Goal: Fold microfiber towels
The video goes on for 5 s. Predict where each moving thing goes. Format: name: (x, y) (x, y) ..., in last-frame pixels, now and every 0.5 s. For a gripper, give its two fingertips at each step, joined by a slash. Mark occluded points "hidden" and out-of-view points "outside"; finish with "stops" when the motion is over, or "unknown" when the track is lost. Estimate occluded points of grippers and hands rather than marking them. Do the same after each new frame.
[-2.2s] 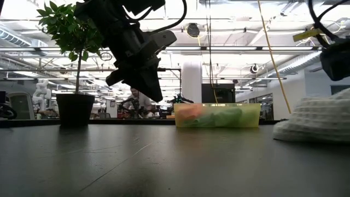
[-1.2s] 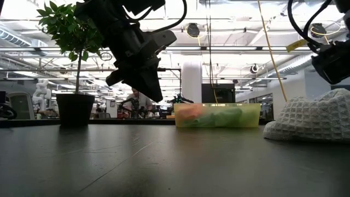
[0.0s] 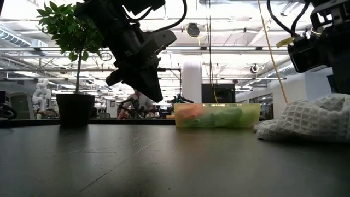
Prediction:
grey waffle-weave towel: (312, 120) (310, 120) (267, 71) (261, 56) (272, 73) (276, 96) (275, 95) (275, 94) (274, 94) (269, 92) (252, 86)
left gripper: (158, 102)/(162, 99) (158, 102)/(162, 99) (162, 100)/(166, 96) (171, 93)/(175, 90) (196, 86)/(203, 77) (203, 126)/(220, 108) (196, 130)/(212, 116) (201, 118)/(212, 107) (206, 105)/(212, 98) (201, 80)/(204, 77) (170, 23)/(173, 20)
right gripper: (343, 108)/(348, 108) (329, 102)/(333, 104) outside (267, 2)/(268, 4) (265, 10)/(266, 12) (264, 39)/(267, 42) (263, 37)/(266, 40) (263, 36)/(265, 39) (262, 34)/(265, 38) (263, 34)/(266, 37) (268, 36)/(270, 41)

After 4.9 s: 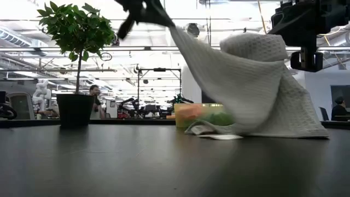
grey waffle-weave towel: (254, 88) (244, 81) (236, 50) (207, 50) (210, 50) (207, 56) (199, 58) (192, 58) (217, 60) (251, 78) (249, 117)
left gripper: (172, 28)/(174, 25) (163, 2)/(165, 0) outside outside outside outside outside outside outside outside (160, 48)/(163, 45)
right gripper: (267, 36)/(270, 40) (271, 39)/(274, 43) (257, 0)/(258, 0) (247, 4)/(248, 7) (244, 2)/(245, 5) (230, 6)/(231, 9) (225, 15)/(225, 19) (224, 18)/(225, 23) (225, 15)/(226, 19) outside (271, 70)/(275, 73)

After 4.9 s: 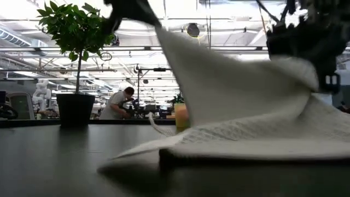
grey waffle-weave towel: (245, 111) (258, 125) (261, 126) (261, 126) (260, 129) (259, 131) (259, 130) (259, 129) (259, 129) (254, 119) (248, 106)
left gripper: (157, 27)/(161, 25) (172, 92)/(175, 89) (179, 108)/(181, 104) (179, 107)/(182, 104) (180, 106)/(183, 103) (180, 106)/(183, 102) (180, 106)/(183, 102) (180, 106)/(183, 103) (180, 106)/(183, 103) (173, 84)/(176, 82) (165, 57)/(168, 55)
right gripper: (272, 61)/(276, 63) (269, 83)/(273, 85) (268, 71)/(273, 76) (274, 74)/(281, 82) (285, 95)/(293, 104) (295, 116)/(306, 125) (265, 103)/(274, 118) (255, 100)/(263, 116) (250, 100)/(257, 115) (242, 64)/(248, 74) (235, 18)/(237, 22)

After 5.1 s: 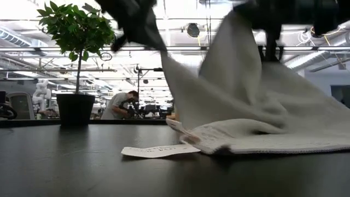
grey waffle-weave towel: (247, 104) (207, 73) (193, 65) (187, 62) (174, 55) (172, 65) (173, 72) (180, 74) (188, 76) (192, 76) (197, 76)
left gripper: (163, 52)/(166, 50) (133, 6)/(136, 4) (121, 3)/(124, 1) (119, 2)/(121, 1) outside (113, 5)/(116, 3) (109, 4)/(112, 2) (86, 2)/(92, 3) outside outside outside
right gripper: (233, 9)/(235, 12) (231, 0)/(233, 0) (234, 0)/(236, 0) (227, 0)/(229, 0) (211, 0)/(213, 0) (210, 0)/(212, 0) (234, 0)/(236, 1) (285, 4)/(287, 7) (299, 5)/(301, 9) (282, 3)/(284, 6) (265, 0)/(267, 2)

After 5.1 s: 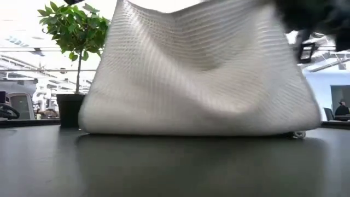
grey waffle-weave towel: (198, 76) (190, 61) (185, 59) (189, 63) (195, 75) (198, 93) (201, 111) (201, 113) (207, 118) (212, 121) (211, 123)
left gripper: outside outside outside outside outside outside (106, 62)/(109, 60) (120, 75)/(123, 74) (132, 92)/(135, 91) (132, 103)/(135, 102) (131, 103)/(135, 102)
right gripper: (261, 0)/(264, 2) (240, 0)/(242, 0) (232, 0)/(234, 0) (247, 0)/(249, 0) (262, 18)/(264, 19) (269, 47)/(272, 49) (277, 77)/(280, 80) (256, 84)/(258, 87) (255, 93)/(258, 96) (259, 101)/(261, 103) (260, 104)/(263, 107)

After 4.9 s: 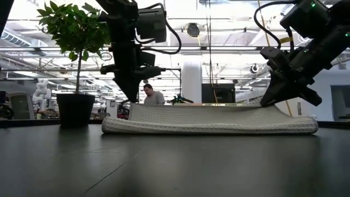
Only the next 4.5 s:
left gripper: (133, 103)/(136, 102) (126, 102)/(133, 105) (129, 101)/(134, 102) (125, 96)/(130, 94) (123, 97)/(127, 96) (113, 102)/(117, 101) (94, 104)/(100, 102) (95, 101)/(104, 98) (101, 109)/(110, 104) (108, 115)/(116, 109)
right gripper: (260, 105)/(262, 107) (256, 103)/(264, 109) (250, 77)/(254, 88) (261, 65)/(262, 79) (241, 30)/(241, 42) (247, 40)/(249, 45) (268, 59)/(273, 60) (294, 88)/(310, 85) (303, 113)/(326, 112) (305, 125)/(326, 127)

